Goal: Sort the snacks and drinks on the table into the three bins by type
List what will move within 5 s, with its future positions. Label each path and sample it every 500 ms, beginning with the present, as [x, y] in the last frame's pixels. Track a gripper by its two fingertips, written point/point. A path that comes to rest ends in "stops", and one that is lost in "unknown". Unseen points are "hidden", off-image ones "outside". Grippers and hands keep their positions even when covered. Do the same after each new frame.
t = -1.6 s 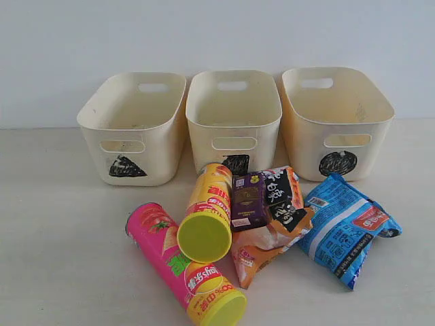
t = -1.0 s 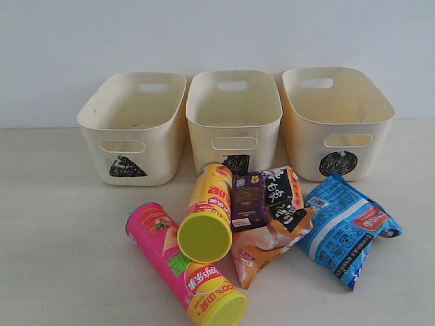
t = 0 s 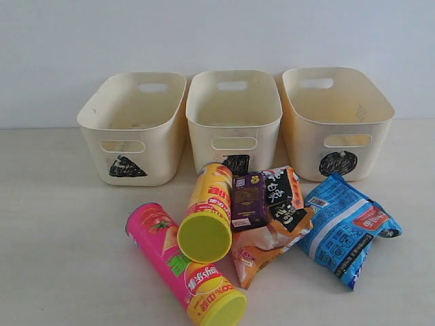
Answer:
blue noodle packet: [345, 228] [345, 228] [345, 228] [344, 227] [342, 227] [360, 197] [373, 100] [351, 62] [334, 99] [334, 115] [334, 115]
orange and black noodle packet: [269, 223] [269, 223] [269, 223] [269, 223] [268, 223] [271, 225] [278, 233] stops
pink chip can: [185, 266] [185, 266] [185, 266] [185, 266] [185, 266] [185, 266] [173, 272] [116, 299] [52, 319] hidden hidden
yellow chip can: [208, 211] [208, 211] [208, 211] [208, 211] [207, 211] [203, 211] [214, 220] [167, 236] [137, 243] [124, 246] [124, 246]
purple juice carton: [249, 202] [249, 202] [249, 202] [249, 202] [248, 202] [254, 203] [274, 207] stops
robot's right gripper: outside [399, 219]/[399, 219] [373, 213]/[414, 246] [338, 224]/[376, 257] [328, 223]/[353, 251] [365, 214]/[373, 218] [388, 89]/[396, 92] [348, 68]/[355, 71] [329, 82]/[357, 93] [376, 71]/[380, 71] [392, 65]/[393, 65]

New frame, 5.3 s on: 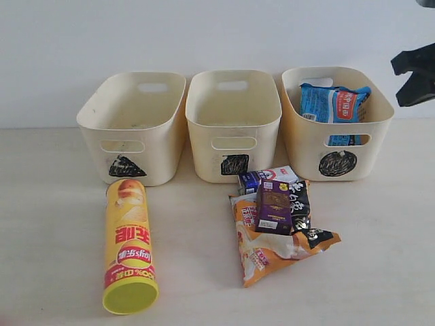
orange and black noodle packet: [278, 233] [278, 233] [278, 233] [278, 233] [278, 233] [278, 233] [278, 233] [276, 234] [315, 220] [331, 222] [332, 223]
pink chip can: hidden [19, 325] [80, 312] [161, 269] [159, 270] [159, 270] [159, 270] [154, 273] [142, 279] [129, 287] [110, 295]
yellow chip can: [129, 245] [150, 240] [186, 232] [209, 226] [207, 227] [207, 227] [207, 227] [202, 228] [190, 231] [178, 234] [179, 233]
purple juice carton: [274, 207] [274, 207] [274, 207] [274, 207] [274, 207] [274, 207] [272, 207] [274, 211] [307, 205] [323, 206] [324, 207]
robot's right gripper: [400, 101]/[400, 101] [366, 168]/[389, 171] [307, 209]/[352, 206] [297, 209]/[342, 214] [268, 190]/[313, 195] [320, 207]/[356, 214] [297, 235]/[328, 248] [286, 238]/[305, 249] [336, 202]/[337, 202] [359, 160]/[362, 161] [369, 215]/[411, 228]

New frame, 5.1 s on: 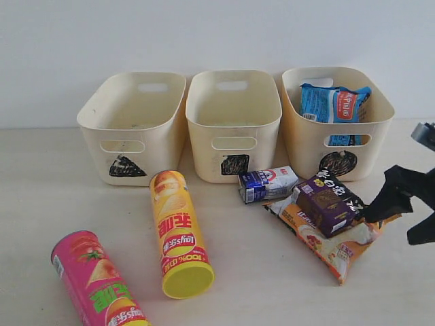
orange and black noodle packet: [332, 223] [323, 222] [314, 219] [338, 167] [345, 91] [344, 63] [332, 92] [323, 115] stops
pink chip can: [106, 297] [48, 318] hidden hidden hidden hidden hidden [115, 270] [121, 268] [96, 283] [71, 299]
yellow chip can: [180, 233] [180, 233] [177, 234] [177, 234] [177, 234] [178, 233] [180, 232] [184, 231] [190, 229] [176, 232] [170, 234]
purple juice carton: [324, 207] [309, 201] [295, 204] [242, 245] stops
robot's right gripper: [366, 219]/[405, 238] [343, 220]/[373, 246] [333, 221]/[336, 223] [353, 151]/[353, 152] [365, 46]/[366, 46] [335, 57]/[350, 70] [416, 54]/[417, 54] outside outside stops

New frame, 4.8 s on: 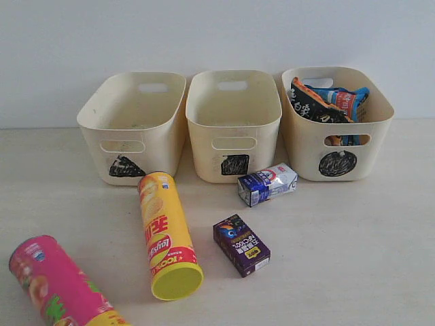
pink chip can: [71, 299] hidden hidden hidden hidden hidden [99, 240] [102, 238] [105, 234] [109, 230] [109, 230]
yellow chip can: [168, 234] [174, 233] [180, 232] [182, 231] [180, 232] [180, 232] [183, 230] [186, 229] [189, 229] stops
robot's left gripper: outside outside outside outside outside outside outside outside [22, 128]/[25, 130] outside [27, 193]/[28, 196]

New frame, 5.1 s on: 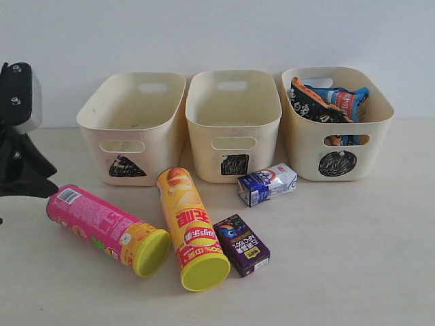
pink chip can: [109, 230] [109, 230] [109, 230] [95, 236] [70, 219] [60, 210] [75, 114] [102, 52] [133, 62] [140, 119] [140, 132]
yellow chip can: [192, 228] [192, 228] [192, 228] [194, 227] [184, 230] [173, 234] [173, 233] stops
robot's left gripper: [48, 179]/[49, 193] [106, 175]/[88, 232] [106, 205]/[86, 252] [112, 226]/[97, 262] [88, 211]/[75, 248] [64, 200]/[66, 236] [52, 178]/[70, 208] [94, 31]/[132, 40] [125, 68]/[157, 70] [116, 77]/[161, 80] [97, 69]/[99, 71]

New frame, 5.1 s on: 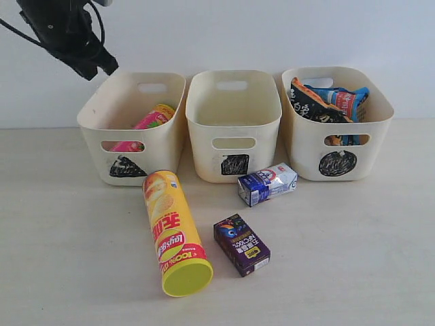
yellow chip can: [176, 232] [176, 232] [176, 232] [176, 232] [174, 232] [163, 221] [144, 163] [122, 75] [125, 72] [131, 114] [128, 122]
robot's left gripper: [90, 74]/[92, 75] [117, 131]/[118, 133] [176, 170]/[148, 219] [181, 189]/[140, 227] [195, 216]/[153, 250] [166, 226]/[132, 249] [156, 131]/[155, 170] [96, 24]/[132, 34] [110, 70]/[142, 80] [88, 61]/[122, 73] [65, 125]/[67, 126]

